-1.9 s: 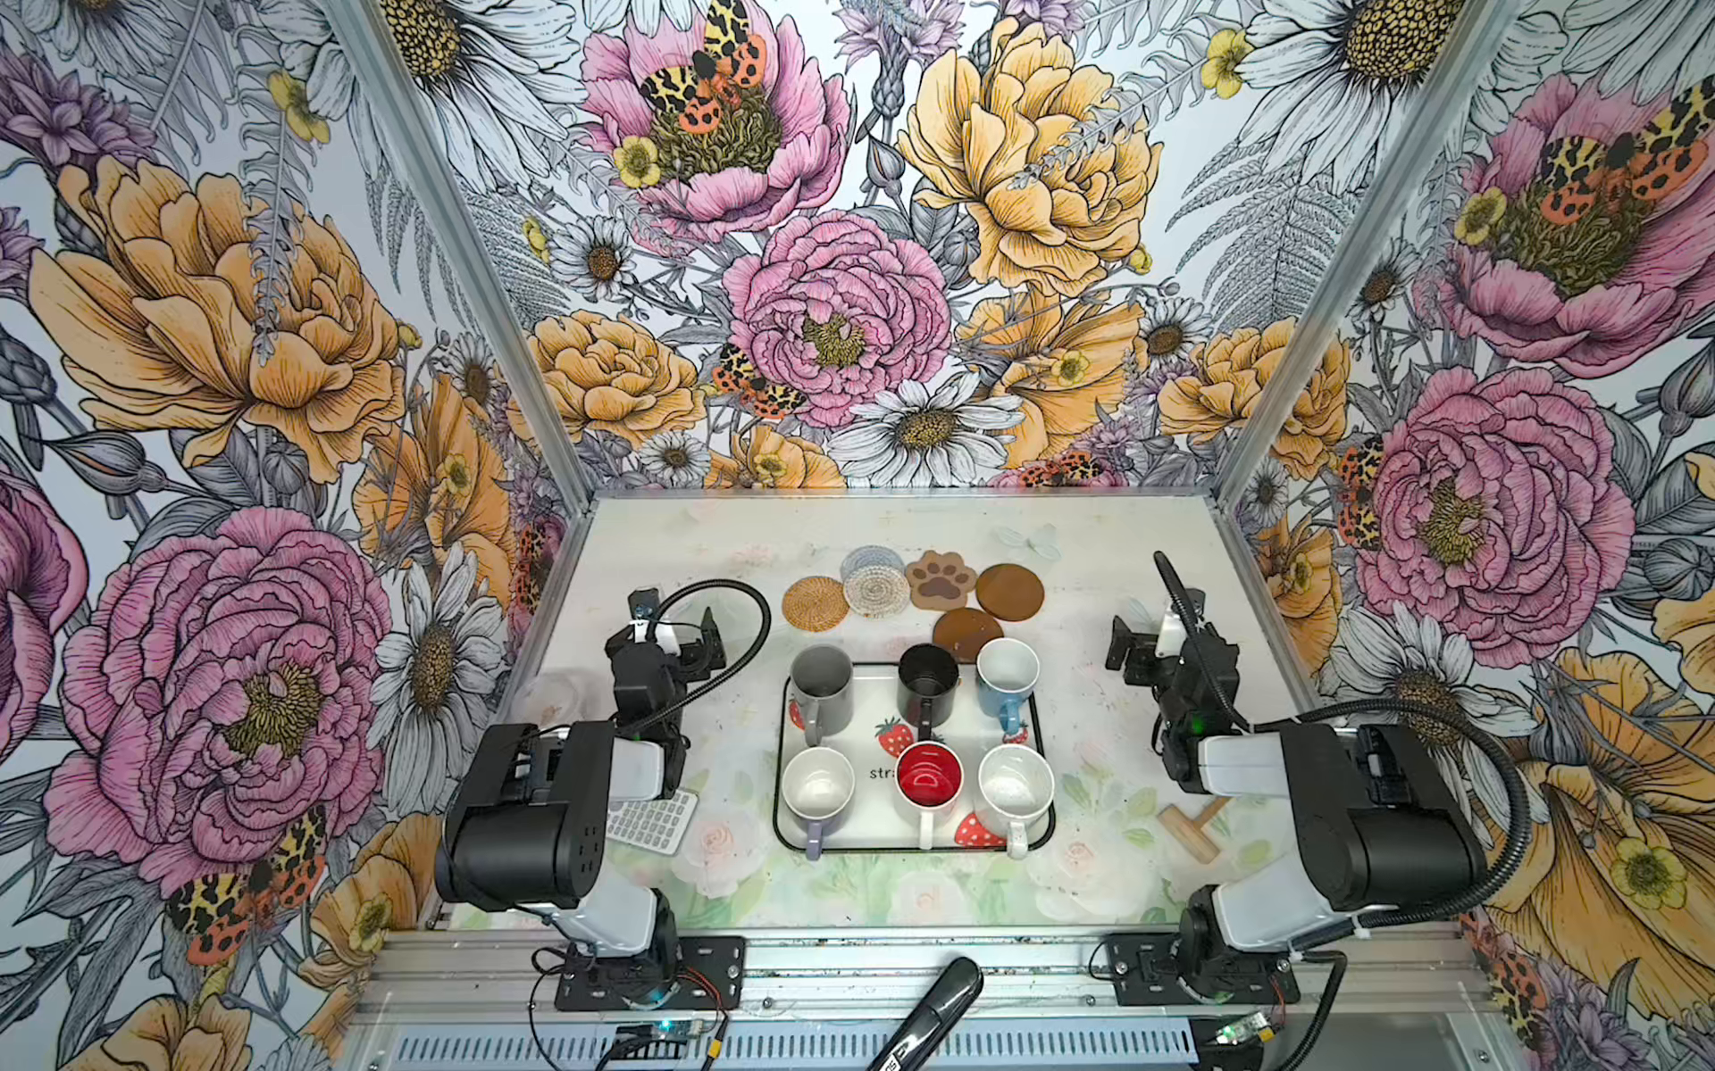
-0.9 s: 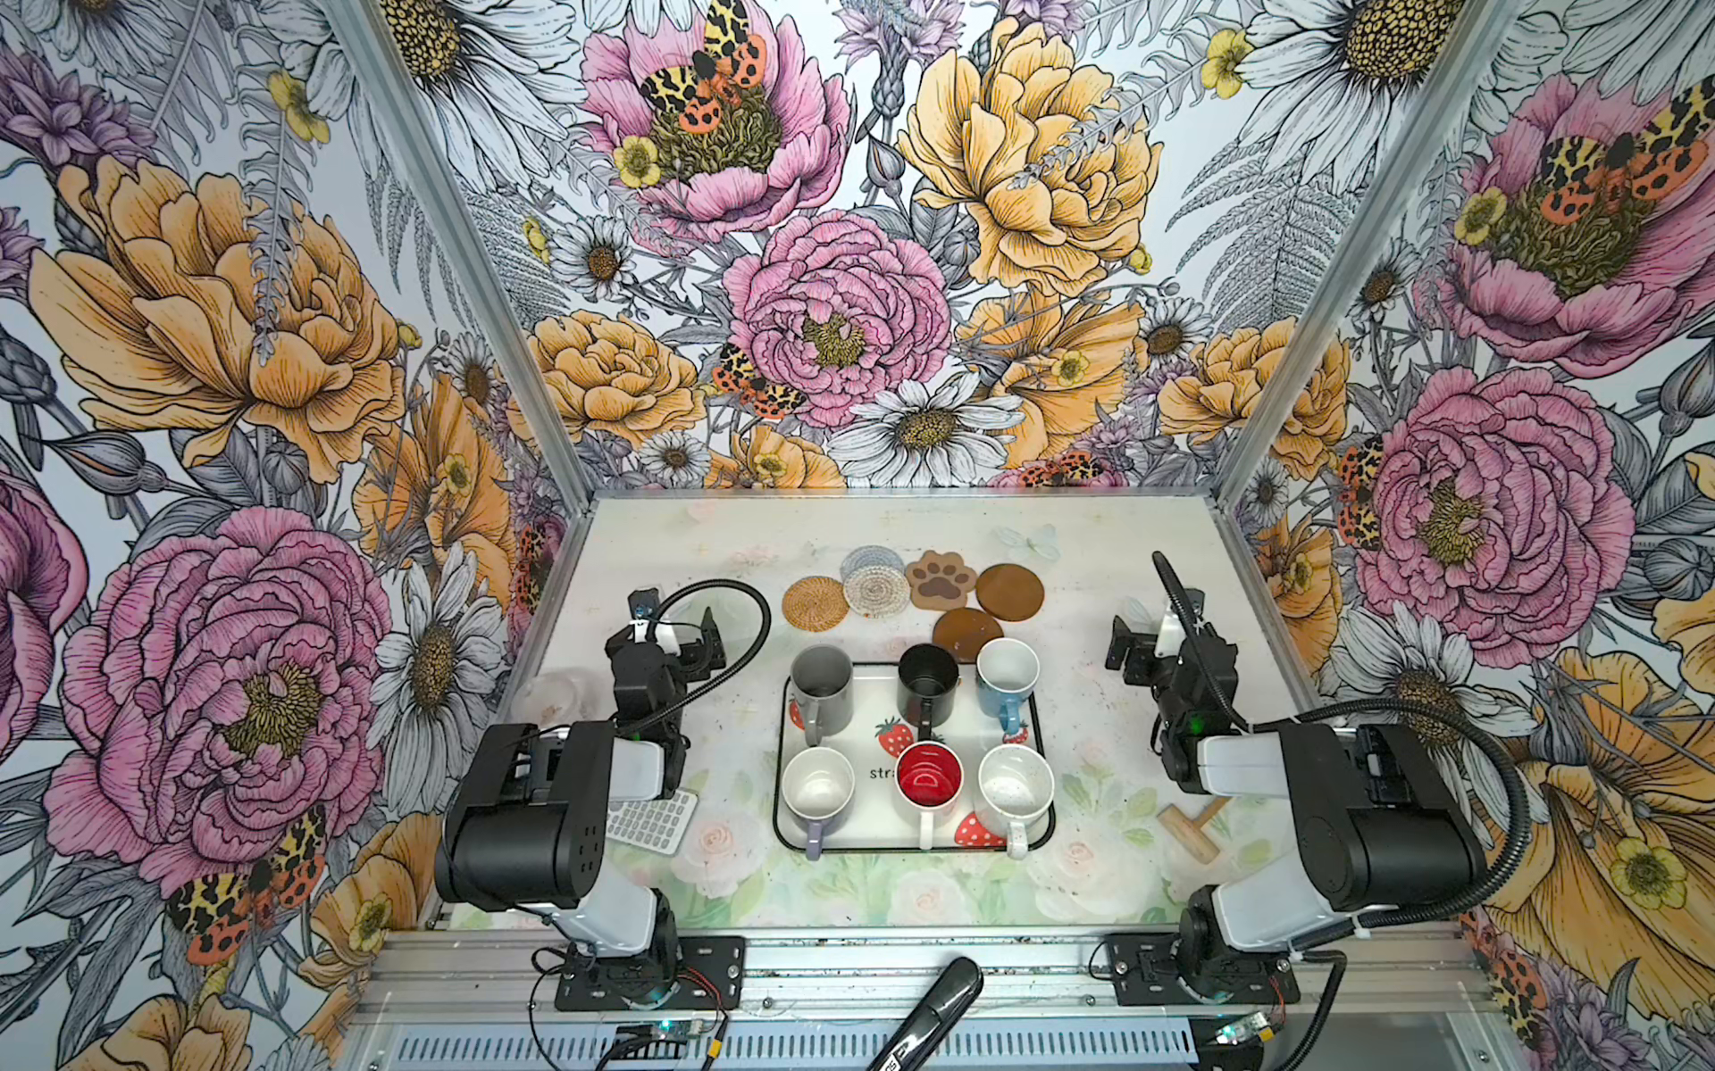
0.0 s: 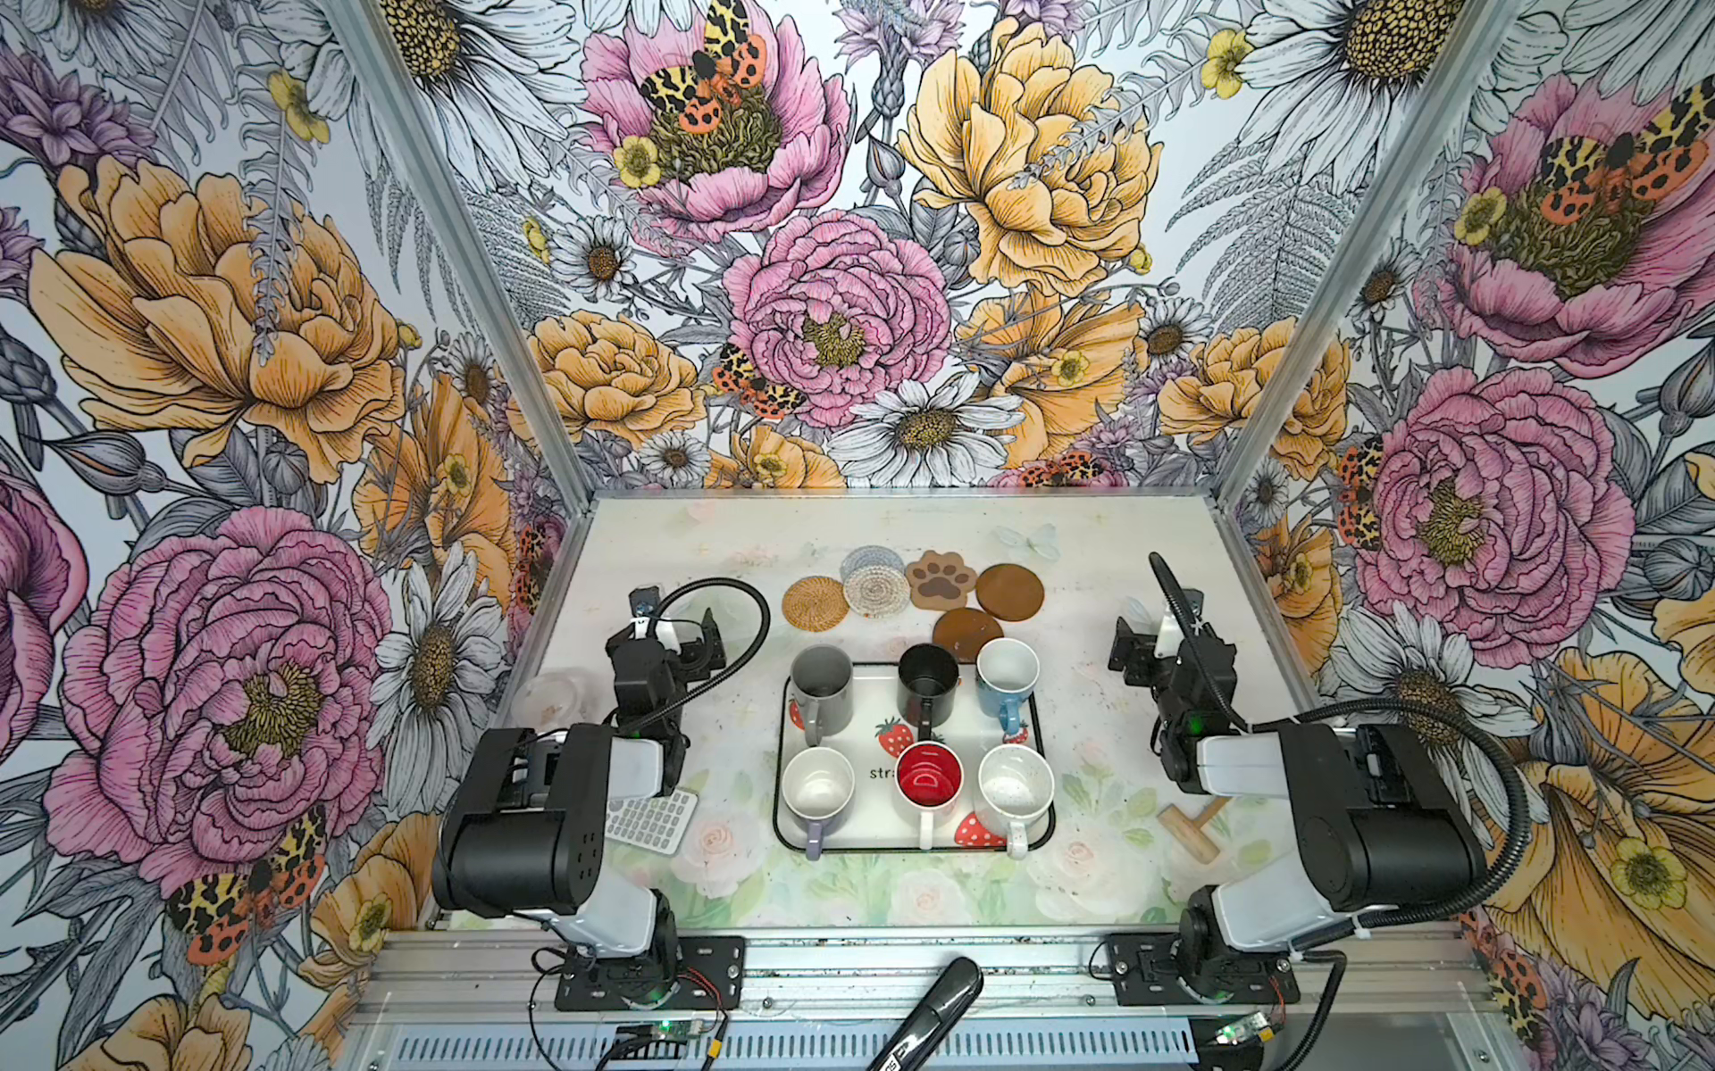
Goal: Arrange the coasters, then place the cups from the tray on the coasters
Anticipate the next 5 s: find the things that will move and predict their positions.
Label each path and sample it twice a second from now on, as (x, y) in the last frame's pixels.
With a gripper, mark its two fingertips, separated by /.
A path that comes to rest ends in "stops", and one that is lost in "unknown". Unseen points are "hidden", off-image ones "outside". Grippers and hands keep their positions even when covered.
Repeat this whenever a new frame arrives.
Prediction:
matte brown round coaster: (1010, 592) (1010, 592) (1010, 592) (1010, 592) (1010, 592) (1010, 592) (1015, 592) (1045, 586) (1064, 586) stops
left gripper: (662, 619)/(710, 613) (659, 533)/(707, 530) (760, 528)/(799, 523) (810, 536)/(843, 533) (835, 547)/(862, 544) (842, 549)/(869, 548) (844, 549)/(871, 549) (844, 549)/(871, 549) (847, 549)/(876, 549) (871, 517)/(898, 527) (916, 518)/(939, 542)
right gripper: (1117, 621)/(1163, 621) (1139, 538)/(1174, 535) (1047, 552)/(1069, 533) (986, 571)/(996, 548) (973, 578)/(979, 552) (966, 589)/(969, 564) (972, 593)/(973, 567) (1008, 584)/(1008, 557) (1037, 578)/(1040, 552) (1050, 584)/(1050, 557) (1006, 571)/(1020, 538)

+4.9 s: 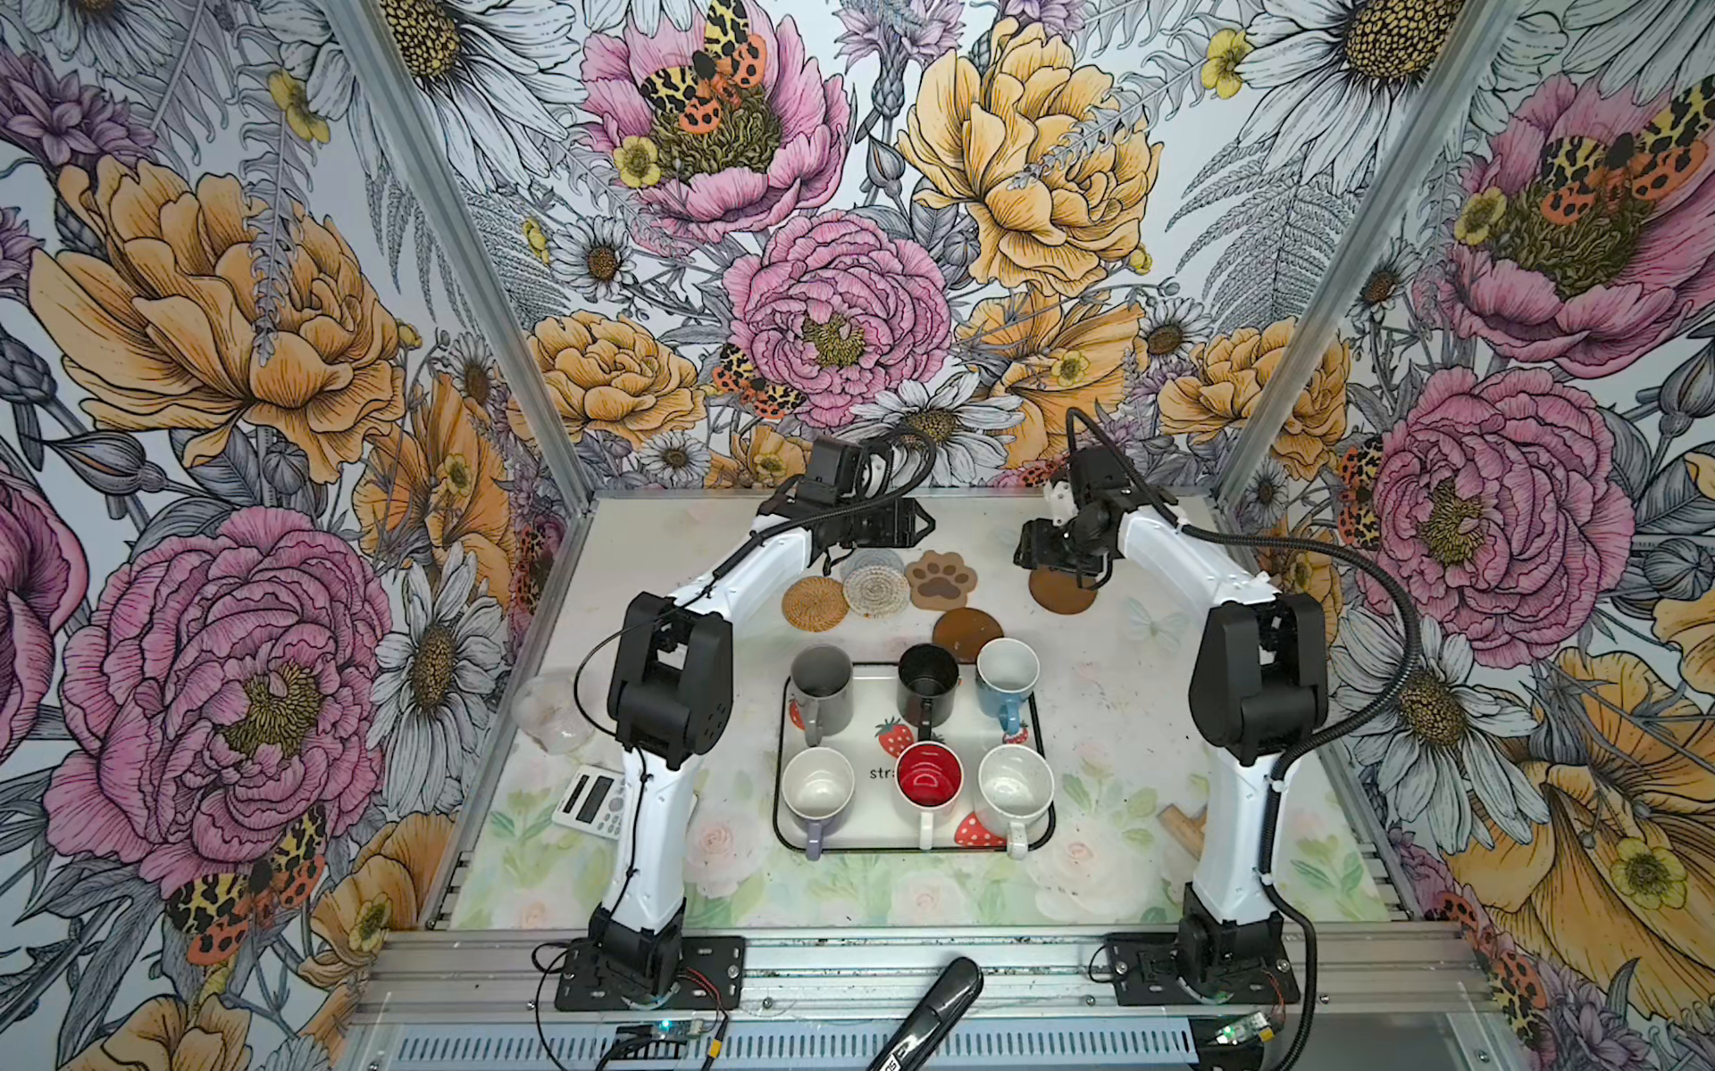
glossy brown round coaster: (967, 635) (967, 635) (967, 635) (967, 635) (967, 635) (969, 628) (976, 615) (990, 598) (1004, 590) (1016, 587) (1018, 587)
left gripper: (911, 503)/(935, 525) (930, 557)/(949, 589) (932, 586)/(946, 618) (945, 602)/(955, 635) (947, 605)/(957, 637) (946, 593)/(958, 625) (951, 576)/(965, 606) (961, 560)/(977, 586) (968, 548)/(987, 575) (976, 546)/(997, 569) (964, 532)/(986, 553)
right gripper: (1016, 560)/(1029, 527) (978, 602)/(994, 568) (976, 618)/(992, 583) (973, 623)/(989, 589) (973, 624)/(989, 589) (977, 618)/(995, 584) (987, 605)/(1007, 574) (1002, 586)/(1024, 557) (1017, 575)/(1039, 545) (1030, 571)/(1053, 544) (1035, 563)/(1059, 537)

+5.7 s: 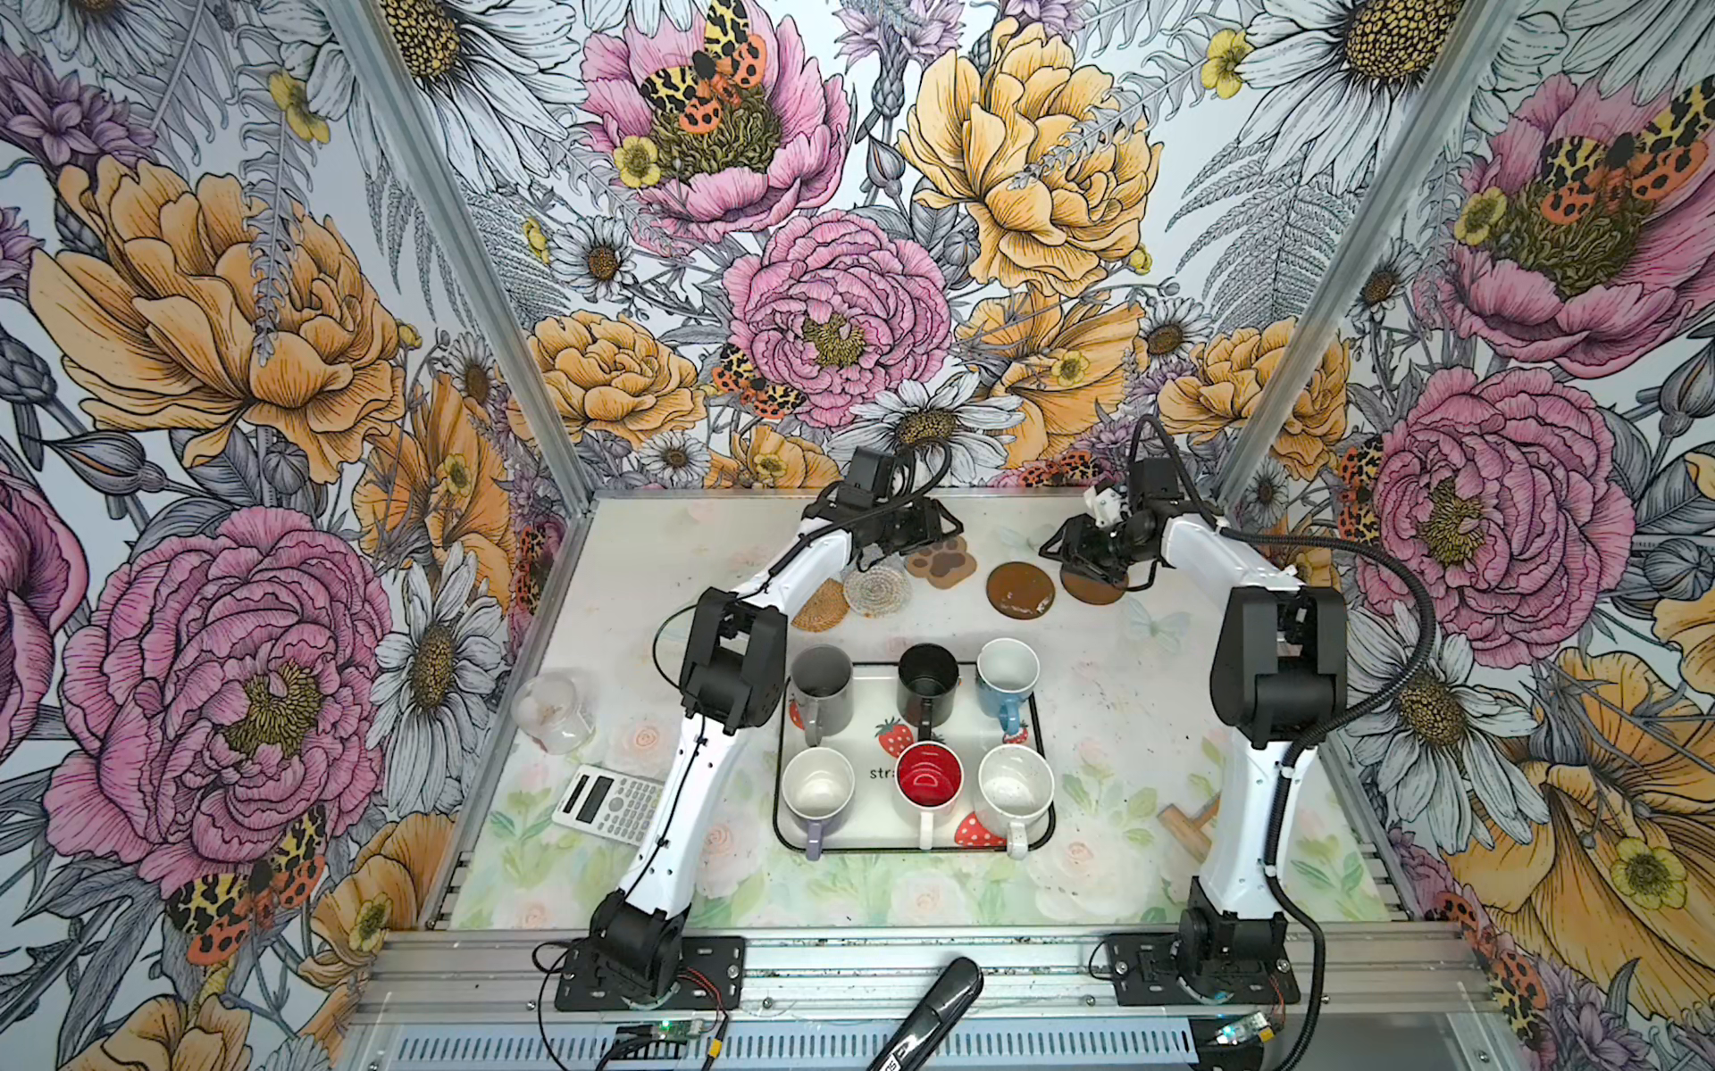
left gripper: (941, 506)/(962, 527) (946, 514)/(956, 533) (955, 545)/(951, 569) (957, 554)/(949, 580) (960, 554)/(950, 579) (955, 532)/(947, 553) stops
right gripper: (1040, 552)/(1064, 525) (1055, 543)/(1080, 516) (1078, 526)/(1104, 501) (1087, 517)/(1112, 496) (1099, 523)/(1123, 499) (1100, 532)/(1123, 504) (1093, 548)/(1113, 518) (1090, 540)/(1105, 508) (1077, 503)/(1088, 472) (1075, 517)/(1088, 487) (1073, 529)/(1086, 499)

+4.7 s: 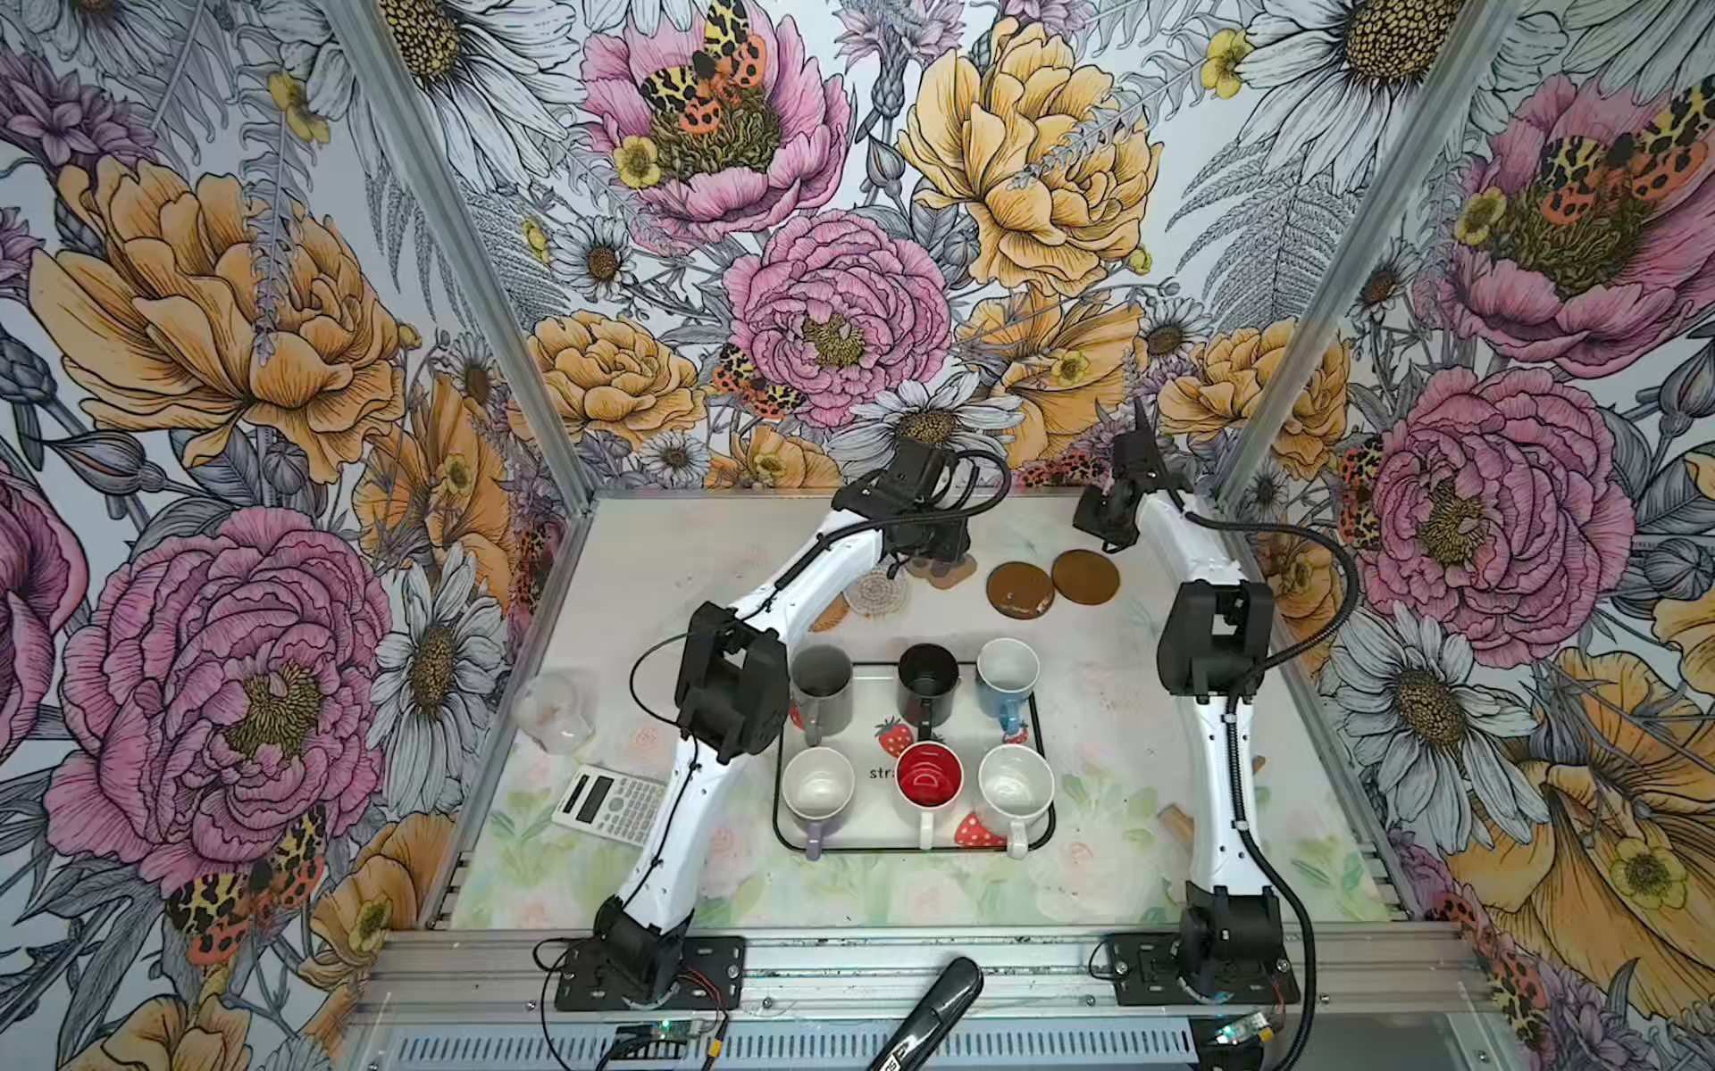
left gripper: (967, 535)/(957, 557) (967, 535)/(957, 557) (967, 535)/(956, 557) (965, 535)/(954, 560) (961, 533)/(951, 557) (943, 521)/(935, 546) (876, 476)/(880, 502) (867, 465)/(878, 488) (890, 479)/(905, 494) (900, 492)/(920, 506) (895, 508)/(916, 524)
right gripper: (1075, 522)/(1088, 493) (1072, 533)/(1085, 503) (1072, 539)/(1085, 509) (1072, 544)/(1085, 512) (1073, 549)/(1086, 516) (1074, 546)/(1089, 514) (1073, 519)/(1092, 487) (1042, 511)/(1064, 480) (990, 514)/(1015, 486) (958, 517)/(984, 490) (952, 525)/(979, 498)

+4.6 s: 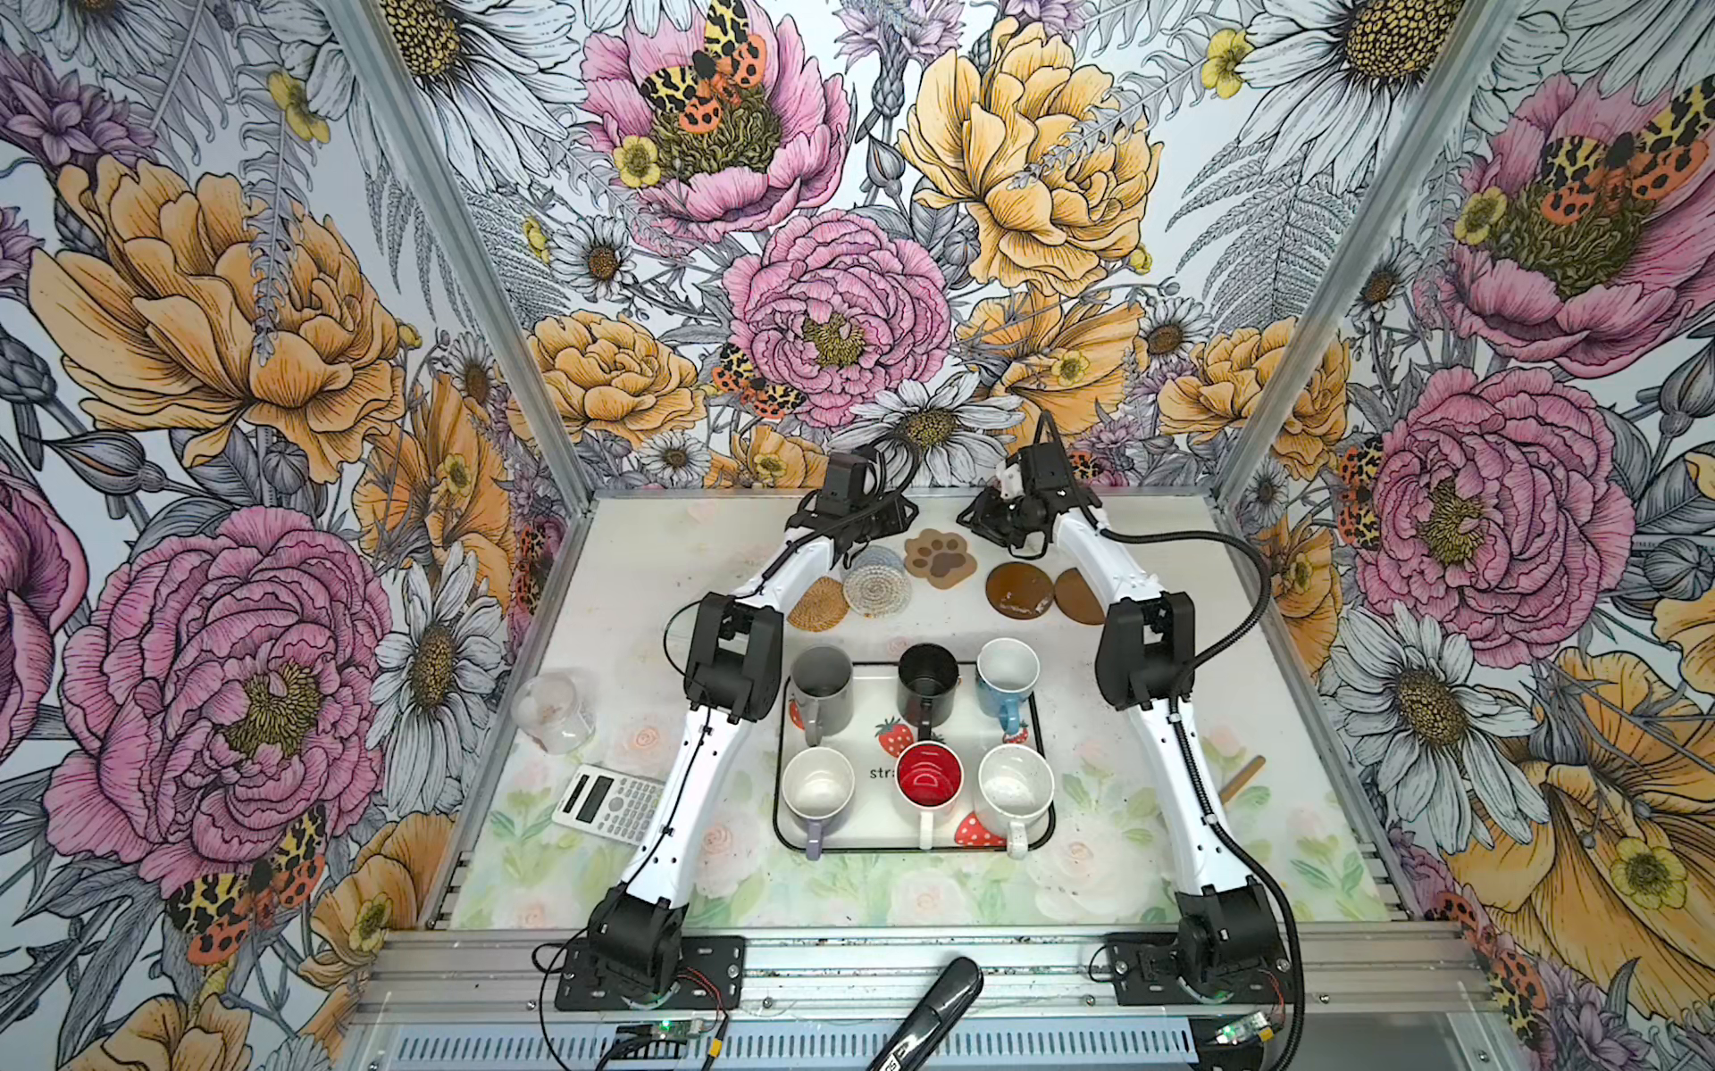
left gripper: (898, 495)/(919, 511) (893, 512)/(915, 528) (898, 520)/(921, 538) (904, 523)/(928, 541) (911, 530)/(934, 550) (915, 535)/(937, 557) (878, 487)/(898, 505) (833, 517)/(834, 543) (824, 579)/(812, 596) (826, 608)/(809, 613) (807, 603)/(791, 609)
right gripper: (957, 517)/(983, 490) (950, 527)/(977, 501) (956, 543)/(981, 514) (954, 563)/(978, 533) (957, 570)/(980, 539) (961, 572)/(982, 540) (933, 550)/(957, 518) (905, 543)/(927, 511) stops

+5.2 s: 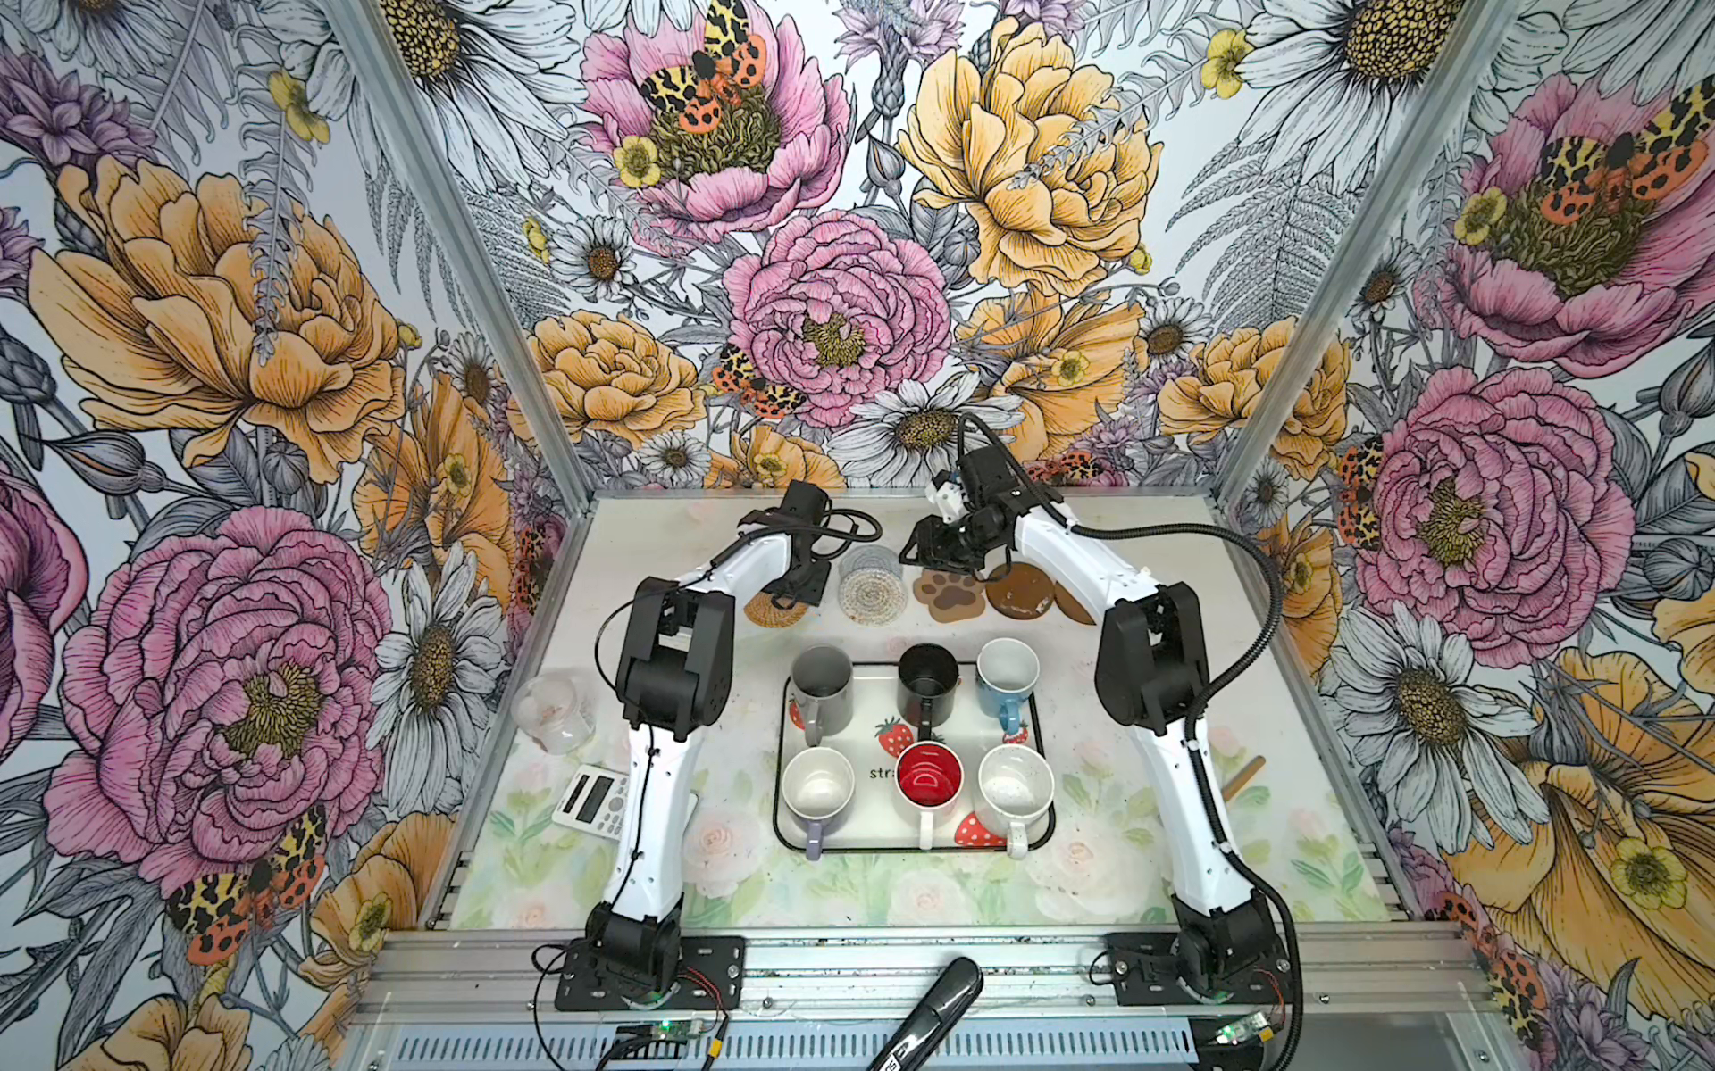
white woven round coaster: (874, 594) (874, 594) (874, 594) (867, 596) (844, 594) (830, 594) stops
left gripper: (793, 600)/(777, 605) (811, 568)/(797, 581) (859, 530)/(849, 560) (865, 545)/(859, 576) (847, 553)/(843, 585) (826, 551)/(821, 584) (808, 549)/(802, 584) (815, 549)/(811, 584) (831, 549)/(829, 584) stops
right gripper: (900, 557)/(922, 525) (896, 565)/(918, 533) (889, 579)/(910, 547) (879, 588)/(900, 556) (858, 600)/(881, 566) (849, 598)/(873, 564) (847, 591)/(871, 559) (853, 584)/(876, 552) (861, 579)/(882, 547) (871, 582)/(891, 549) (884, 584)/(900, 549)

